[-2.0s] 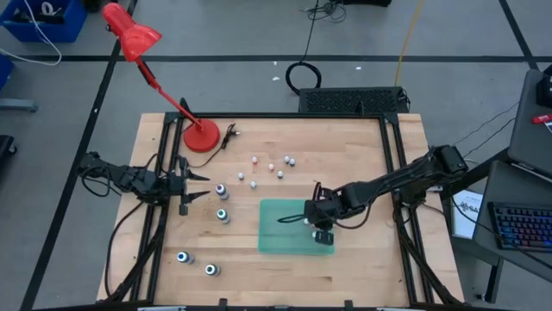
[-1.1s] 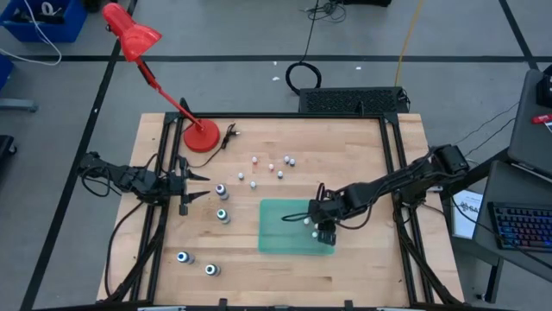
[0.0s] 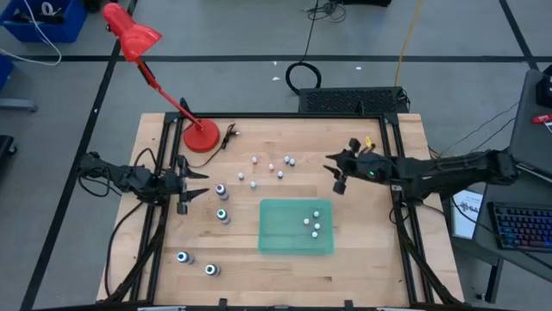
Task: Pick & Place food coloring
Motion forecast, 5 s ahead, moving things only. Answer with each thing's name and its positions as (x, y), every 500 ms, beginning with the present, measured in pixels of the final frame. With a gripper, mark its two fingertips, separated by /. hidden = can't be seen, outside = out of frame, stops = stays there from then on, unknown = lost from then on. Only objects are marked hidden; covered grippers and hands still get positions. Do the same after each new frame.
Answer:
small blue food coloring bottle: (292, 162) (292, 162) (292, 162) (292, 162) hidden hidden hidden hidden hidden hidden (305, 234)
robot's right gripper: (322, 164)/(325, 157) (295, 159)/(296, 152) (289, 162)/(291, 156) (291, 163)/(292, 156) (290, 166)/(291, 160) (290, 164)/(291, 162) (300, 189)/(300, 187) (303, 232)/(302, 229) (304, 235)/(303, 232) (304, 239)/(302, 229) (292, 199)/(292, 188)

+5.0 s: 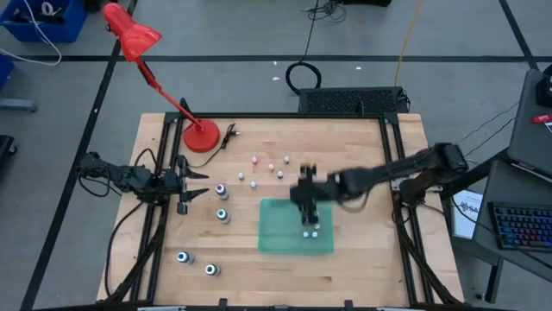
robot's right gripper: (292, 199)/(292, 188) (282, 158)/(284, 148) (285, 163)/(287, 155) (286, 161)/(287, 154) (284, 159)/(285, 157) (280, 160)/(282, 154) (279, 163)/(281, 157) (278, 161)/(279, 155) (278, 162)/(278, 158) (277, 167)/(277, 165) (297, 204)/(297, 202)

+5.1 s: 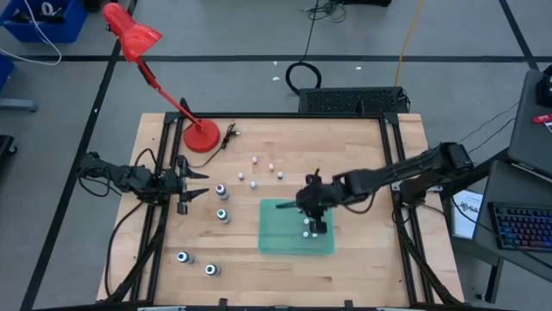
robot's right gripper: (299, 210)/(299, 208) (302, 209)/(303, 207) (302, 211)/(302, 209) (301, 215)/(301, 210) (296, 210)/(297, 200) (281, 170)/(283, 160) (278, 177)/(279, 168) (279, 178)/(280, 170) (278, 179)/(278, 173) (278, 175)/(278, 174) (286, 204)/(285, 202)

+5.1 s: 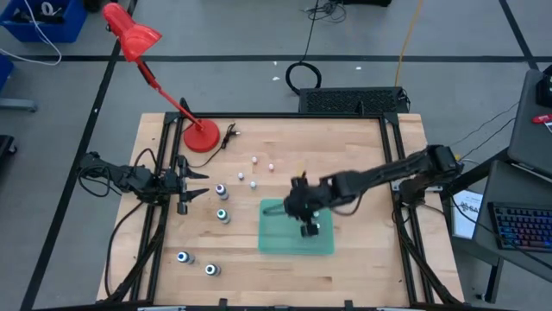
robot's left gripper: (210, 177)/(211, 189) (211, 177)/(211, 189) (211, 178)/(211, 189) (210, 177)/(211, 189) (210, 177)/(211, 189) (211, 177)/(211, 189) (210, 177)/(211, 189) (210, 177)/(211, 189) (210, 177)/(211, 189) (207, 165)/(210, 175) (208, 144)/(214, 152)
robot's right gripper: (289, 214)/(289, 212) (291, 214)/(291, 212) (294, 213)/(294, 211) (294, 215)/(294, 213) (294, 218)/(294, 210) (314, 201)/(313, 192) (337, 172)/(340, 164) (342, 180)/(344, 173) (346, 182)/(347, 176) stops

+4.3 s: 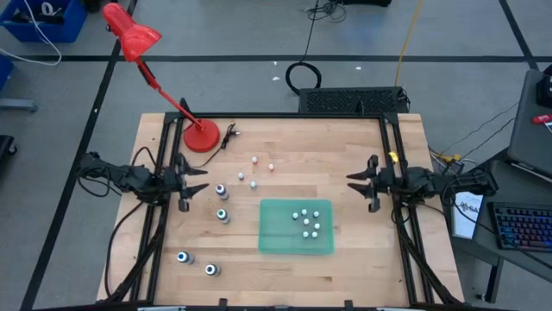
robot's left gripper: (209, 172)/(211, 183) (205, 154)/(209, 162) (242, 143)/(246, 151) (266, 149)/(270, 157) (269, 162)/(268, 171) (271, 157)/(270, 166) (271, 160)/(270, 169) stops

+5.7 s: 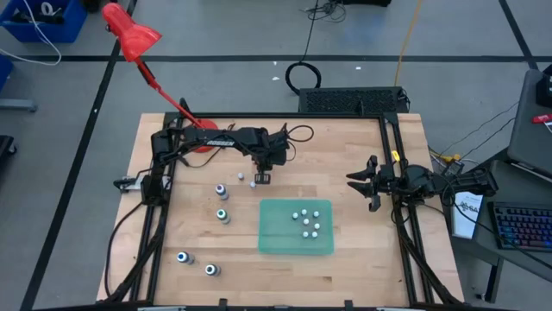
small red food coloring bottle: hidden (342, 203) (337, 217) (335, 222) stops
small red food coloring bottle: (254, 161) hidden hidden hidden hidden hidden hidden hidden hidden (263, 172) hidden
robot's left gripper: (269, 166)/(269, 166) (260, 158)/(260, 159) (251, 149)/(253, 158) (253, 153)/(255, 163) (253, 153)/(255, 163) (253, 153)/(255, 162) (253, 155)/(255, 161) (255, 159)/(255, 161) (254, 156)/(254, 159) (262, 192)/(262, 195) (269, 213)/(269, 215)

